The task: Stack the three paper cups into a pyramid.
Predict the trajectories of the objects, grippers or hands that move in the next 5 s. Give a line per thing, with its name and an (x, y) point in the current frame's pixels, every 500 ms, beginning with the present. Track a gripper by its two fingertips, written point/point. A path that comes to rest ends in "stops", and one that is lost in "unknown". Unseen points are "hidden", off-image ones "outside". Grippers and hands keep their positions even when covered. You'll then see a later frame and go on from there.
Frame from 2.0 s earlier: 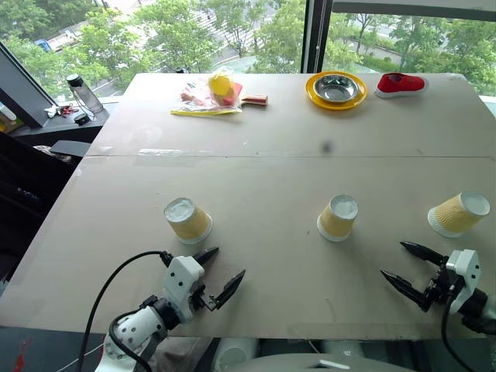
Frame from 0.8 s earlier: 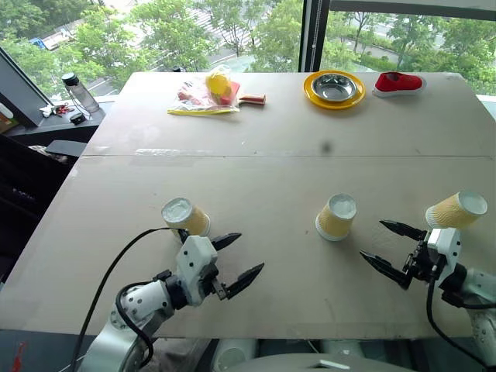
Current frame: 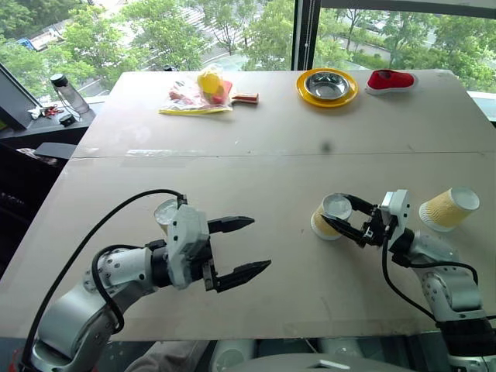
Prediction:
yellow paper cup: (331, 216) (307, 190) (288, 170) (286, 170) (286, 170) (287, 170) (283, 170) (283, 170) (281, 170) (279, 170) (276, 169)
yellow paper cup: (449, 209) (447, 208) (452, 209) (447, 207) (448, 207) (452, 207) (405, 180) (337, 170) (314, 172) (310, 172) (308, 174)
left gripper: (255, 220)/(271, 261) (241, 203)/(265, 234) (237, 192)/(266, 216) (285, 184)/(307, 218) (301, 187)/(319, 224) (302, 185)/(319, 223) (282, 179)/(306, 210) (251, 184)/(281, 209) (240, 183)/(272, 205) (241, 183)/(273, 205) (238, 186)/(270, 206)
right gripper: (321, 215)/(339, 194) (299, 189)/(319, 168) (291, 171)/(311, 148) (387, 179)/(428, 163) (437, 184)/(485, 181) (449, 184)/(483, 186) (395, 163)/(422, 157) (325, 157)/(347, 146) (301, 161)/(319, 148) (296, 161)/(315, 148) (287, 163)/(314, 143)

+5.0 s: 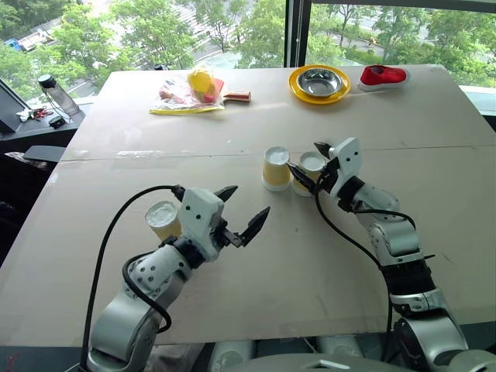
yellow paper cup: (276, 169) (279, 170) (282, 169) (284, 169) (284, 169) (285, 169) (287, 168) (284, 169) stops
yellow paper cup: (308, 174) (312, 174) (315, 174) (315, 174) (316, 174) (318, 174) (319, 174) (317, 174) stops
yellow paper cup: (170, 225) (174, 223) (179, 221) (179, 219) (184, 204) (203, 170) (222, 136) (269, 130) (301, 135) (306, 137) (305, 138)
left gripper: (238, 186)/(270, 206) (184, 211)/(227, 216) (152, 221)/(198, 217) (145, 213)/(189, 208) (154, 190)/(195, 189) (179, 153)/(214, 157) (203, 115)/(233, 125) (258, 105)/(281, 120) (298, 107)/(314, 127) (305, 110)/(320, 129) (304, 111)/(319, 131)
right gripper: (287, 163)/(314, 143) (336, 198)/(353, 167) (343, 228)/(350, 188) (340, 239)/(344, 195) (339, 234)/(346, 190) (343, 221)/(355, 182) (346, 208)/(364, 173) (352, 205)/(374, 174) (354, 207)/(379, 178) (356, 211)/(381, 182) (360, 204)/(386, 175)

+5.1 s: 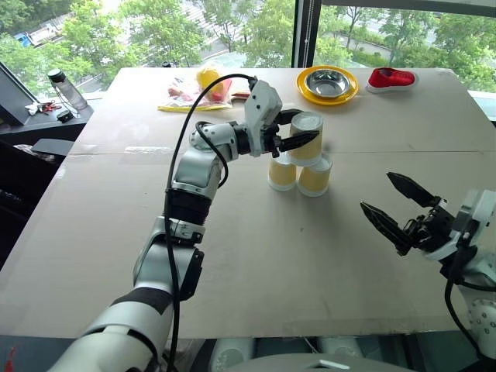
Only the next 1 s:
left gripper: (304, 112)/(319, 132) (303, 109)/(321, 137) (304, 52)/(330, 89)
right gripper: (360, 203)/(387, 174) (369, 200)/(398, 168) (379, 209)/(406, 177)

